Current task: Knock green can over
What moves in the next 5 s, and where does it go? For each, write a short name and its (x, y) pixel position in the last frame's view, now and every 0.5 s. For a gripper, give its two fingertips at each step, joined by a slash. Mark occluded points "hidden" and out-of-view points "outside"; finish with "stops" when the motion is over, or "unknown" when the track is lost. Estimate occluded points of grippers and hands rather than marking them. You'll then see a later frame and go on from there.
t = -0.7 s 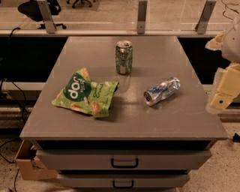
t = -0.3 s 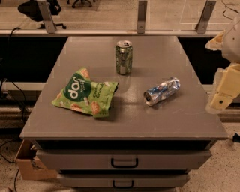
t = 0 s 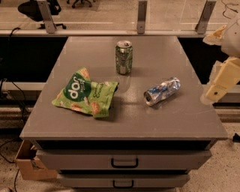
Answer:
green can: (124, 58) (124, 58) (124, 58) (124, 58) (124, 58) (124, 58) (124, 58) (124, 58) (124, 58) (126, 55) (133, 44)
robot gripper: (205, 101)/(205, 40) (188, 74)/(196, 27) (180, 64)/(191, 23) (170, 66)/(183, 27) (147, 70)/(166, 35) (133, 67)/(156, 37) (120, 65)/(147, 39) (110, 62)/(138, 41) (112, 58)/(128, 45) (118, 53)/(124, 46) (125, 45)/(129, 37)

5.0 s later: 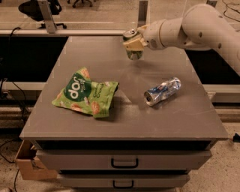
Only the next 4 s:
green can: (133, 44) (133, 40) (134, 47) (135, 58) (137, 63) (136, 63) (135, 64) (134, 65) (134, 66)
robot gripper: (125, 45)/(129, 37) (126, 45)/(130, 37) (129, 55)/(129, 45) (133, 67)/(128, 57) (136, 72)/(130, 61) (135, 72)/(130, 62) (138, 73)/(128, 56) (143, 74)/(126, 48) (149, 75)/(125, 39)

